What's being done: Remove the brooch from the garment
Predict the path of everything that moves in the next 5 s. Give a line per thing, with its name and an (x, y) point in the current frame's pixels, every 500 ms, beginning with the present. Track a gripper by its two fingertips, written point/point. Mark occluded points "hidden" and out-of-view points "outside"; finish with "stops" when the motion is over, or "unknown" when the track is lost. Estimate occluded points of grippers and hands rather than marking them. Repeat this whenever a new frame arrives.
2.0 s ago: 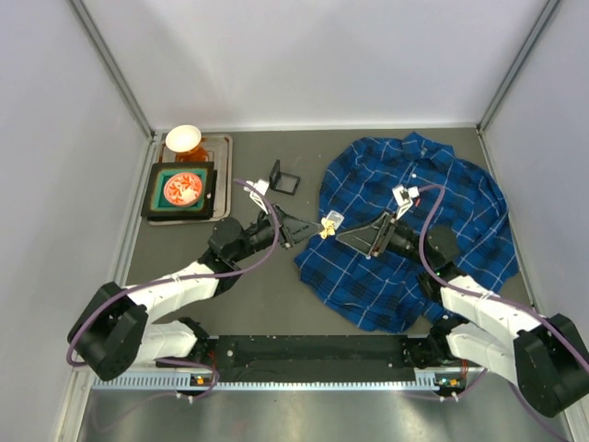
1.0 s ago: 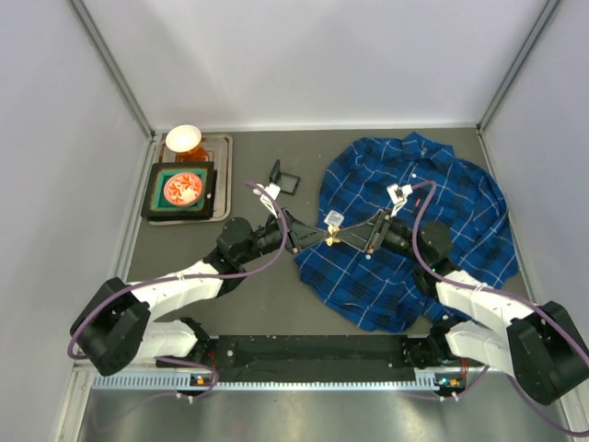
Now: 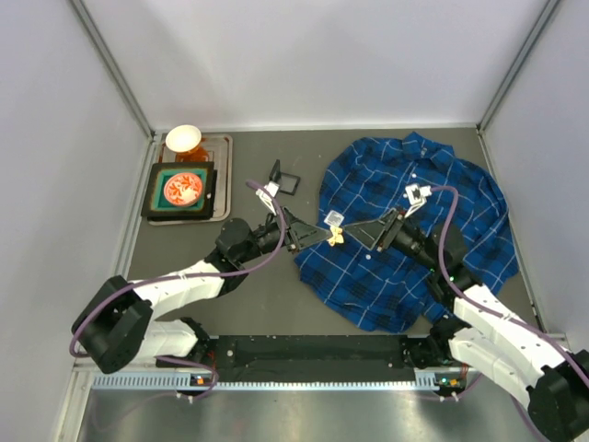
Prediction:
small leaf-shaped brooch: (336, 236) (338, 231) (338, 233) (339, 237) (339, 238) (339, 238) (339, 240) (339, 248) (341, 253) (345, 262) (350, 271)
robot's left gripper: (332, 232)/(332, 232) (333, 228)/(333, 228) (334, 229)/(334, 229) (336, 233)/(336, 233) (334, 235)/(334, 235) (335, 234)/(335, 234) (336, 238)/(336, 238) (337, 247)/(337, 247) (339, 252)/(339, 252) (344, 261)/(344, 261) (349, 273)/(349, 273)
robot's right gripper: (343, 227)/(348, 225) (344, 234)/(345, 233) (340, 235)/(342, 234) (338, 234)/(339, 234) (341, 236)/(342, 236) (341, 235)/(342, 235) (339, 239)/(340, 240) (340, 248)/(341, 248) (340, 253)/(341, 253) (346, 262)/(346, 262) (353, 273)/(353, 273)

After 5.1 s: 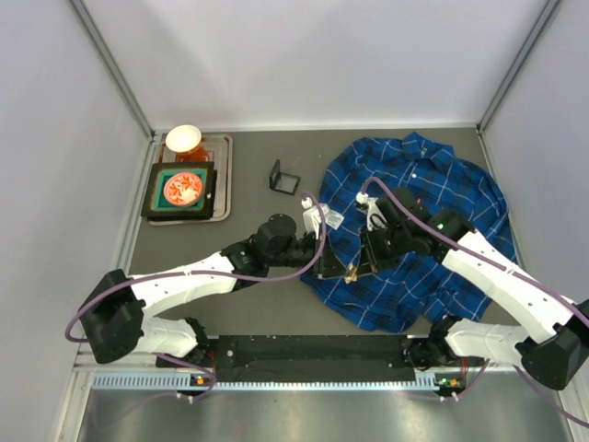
small leaf-shaped brooch: (351, 273) (355, 271) (354, 267) (353, 263) (345, 248) (340, 239) (338, 238) (337, 238) (339, 239) (344, 245) (350, 250)
robot's left gripper: (350, 273)/(350, 273) (353, 270)/(353, 270) (350, 265)/(350, 265) (350, 265)/(350, 265) (341, 245)/(341, 245) (334, 237)/(334, 237) (334, 236)/(334, 236) (334, 236)/(334, 236) (337, 237)/(337, 237) (342, 244)/(342, 244) (347, 250)/(347, 250)
robot's right gripper: (354, 273)/(354, 273) (358, 270)/(360, 269) (361, 259)/(363, 258) (362, 257)/(367, 255) (352, 250)/(363, 250) (342, 235)/(345, 235) (338, 235)/(340, 235) (336, 235)/(336, 235) (337, 234)/(337, 234) (338, 239)/(341, 239) (338, 235)/(344, 234)

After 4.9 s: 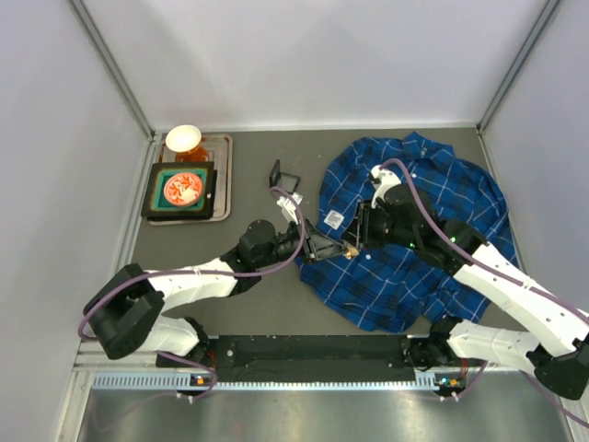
robot's right gripper: (338, 236)/(344, 235) (343, 228)/(356, 226) (352, 241)/(361, 241) (351, 246)/(355, 246) (355, 247)/(358, 247) (355, 249)/(359, 249) (354, 247)/(358, 247) (351, 245)/(351, 245) (348, 250)/(348, 250) stops

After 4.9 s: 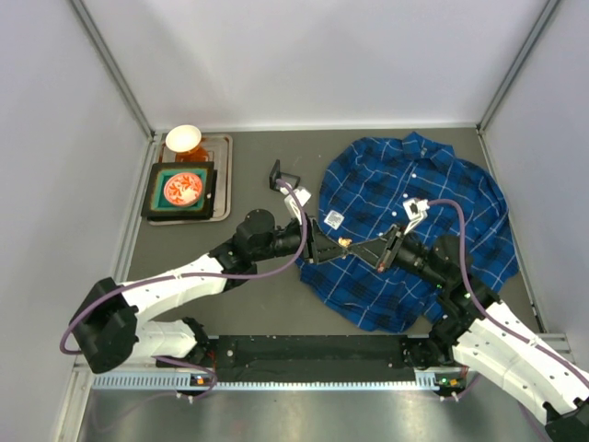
small leaf-shaped brooch: (344, 248) (345, 247) (345, 248) (345, 250) (345, 251) (344, 254) (342, 256) (341, 257) (341, 260) stops
robot's left gripper: (341, 246)/(347, 249) (344, 247)/(347, 249) (346, 248)/(348, 249) (347, 251)/(348, 251) (347, 256)/(348, 257) (347, 259)/(347, 259) (345, 259)/(345, 259) (344, 261)/(344, 261) (343, 264)/(343, 264) stops
robot's right gripper: (346, 246)/(346, 246) (347, 246)/(347, 246) (346, 247)/(346, 247) (346, 248)/(346, 248) (345, 252)/(345, 252) (345, 254)/(346, 253) (347, 255)/(347, 254) (342, 257)/(342, 257) (341, 261)/(341, 261) stops

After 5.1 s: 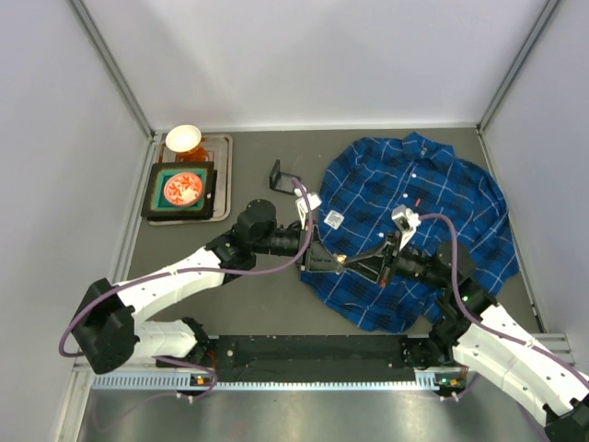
small leaf-shaped brooch: (340, 263) (340, 263) (335, 252) (319, 227) (312, 228) (305, 230) (302, 232) (299, 229) (295, 219) (292, 206) (292, 201)
robot's left gripper: (342, 267)/(343, 268) (340, 262)/(345, 269) (301, 237)/(315, 233) (297, 228)/(305, 207) (295, 239)/(299, 224) (295, 235)/(297, 227) (295, 234)/(295, 231) (294, 234)/(295, 230) (288, 220)/(288, 220) (285, 206)/(285, 206) (286, 202)/(286, 202)
robot's right gripper: (341, 264)/(341, 264) (340, 264)/(340, 264) (339, 253)/(339, 253) (322, 227)/(322, 227) (307, 233)/(307, 233) (305, 231)/(305, 231) (303, 233)/(303, 233) (301, 233)/(301, 233) (306, 234)/(317, 216) (311, 208)/(321, 209) (299, 202)/(301, 205)

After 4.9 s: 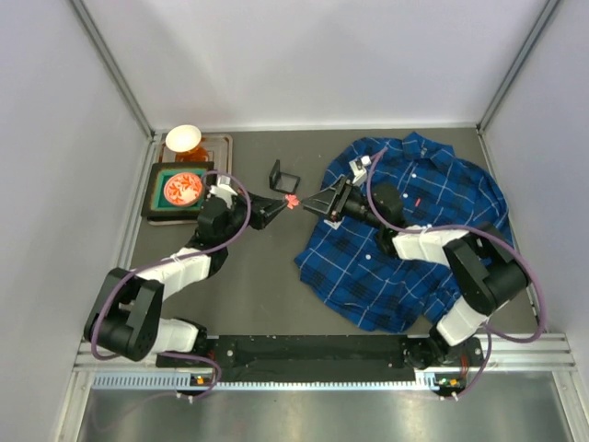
small leaf-shaped brooch: (292, 201) (291, 202) (292, 202) (287, 193) (286, 185) (284, 179) (283, 180) (283, 181) (286, 182) stops
robot's left gripper: (286, 201)/(286, 201) (286, 202)/(286, 202) (289, 203)/(289, 203) (271, 215)/(277, 202) (250, 211)/(265, 205) (250, 217)/(266, 213) (251, 217)/(268, 213) stops
robot's right gripper: (299, 202)/(302, 206) (297, 201)/(299, 205) (296, 203)/(297, 204) (290, 195)/(290, 195) (290, 185)/(290, 185) (286, 177)/(286, 177) (285, 179)/(285, 179) (285, 180)/(286, 181) (285, 180)/(289, 183) (287, 177)/(293, 180) (302, 175)/(316, 176)

